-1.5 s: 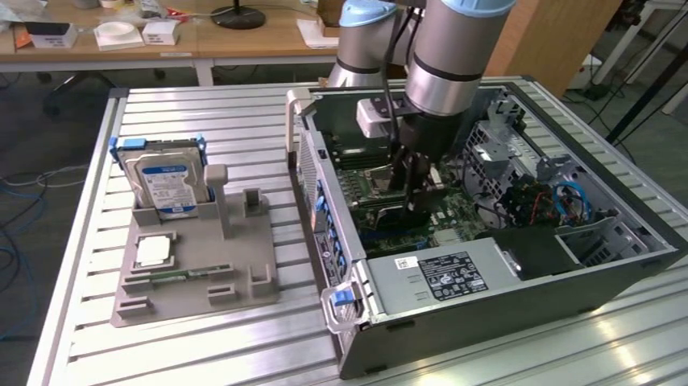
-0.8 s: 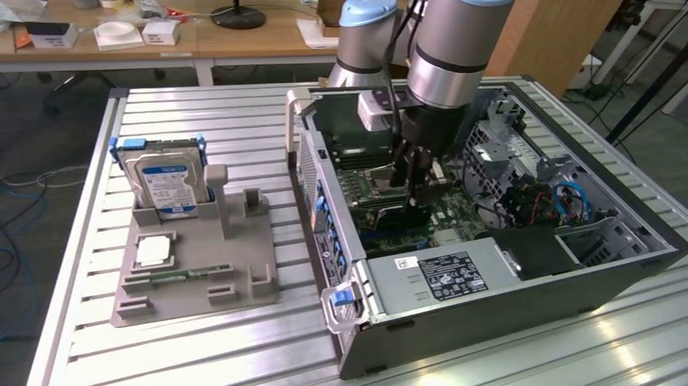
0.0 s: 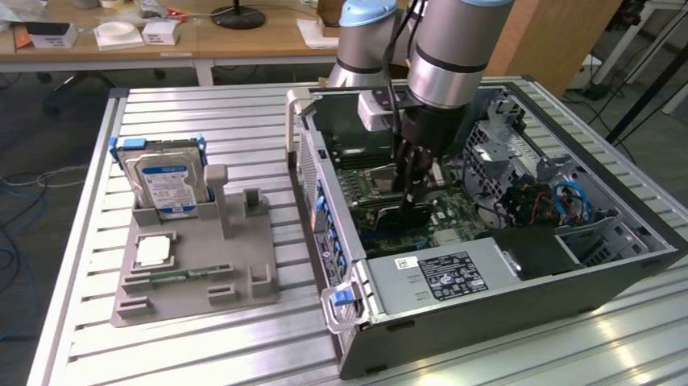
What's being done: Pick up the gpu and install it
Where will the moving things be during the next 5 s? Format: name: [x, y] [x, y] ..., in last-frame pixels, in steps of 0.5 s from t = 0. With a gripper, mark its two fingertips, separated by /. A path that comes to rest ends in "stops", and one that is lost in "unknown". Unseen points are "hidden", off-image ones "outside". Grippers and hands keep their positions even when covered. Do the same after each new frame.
gripper: [397, 189]/[407, 208] [400, 195]/[404, 203] [401, 198]/[402, 200] [402, 199]/[402, 199] [402, 199]/[402, 199] [402, 199]/[402, 199] [400, 201]/[400, 201] [397, 204]/[397, 205] stops

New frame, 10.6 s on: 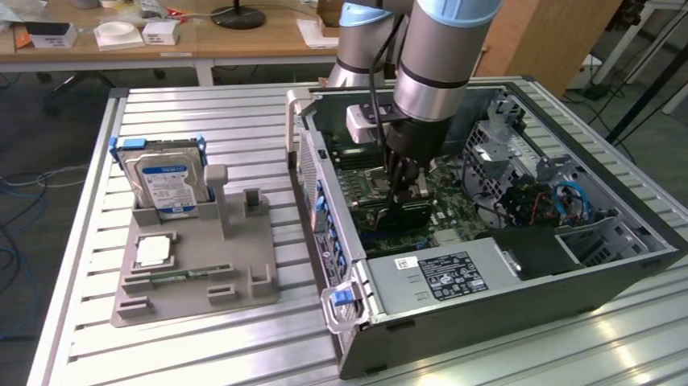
gripper: [393, 206]/[393, 206] [395, 200]/[395, 200] [388, 194]/[388, 194] [383, 193]/[383, 193] [376, 192]/[377, 192] [373, 192]/[373, 193] [370, 193]/[370, 193] [361, 196]/[361, 196] [353, 199]/[353, 199] [349, 197]/[349, 197] [343, 198]/[343, 198]

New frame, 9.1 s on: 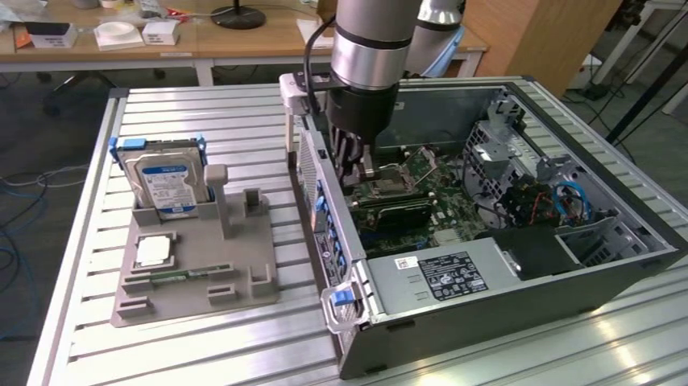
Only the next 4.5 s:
gripper: [343, 193]/[343, 193] [342, 193]/[342, 194] [342, 194]/[342, 194] [342, 193]/[342, 194] [341, 194]/[341, 194] [341, 195]/[341, 195] [341, 196]/[341, 196] [341, 196]/[341, 196] [351, 194]/[351, 195] [364, 192]/[365, 192]

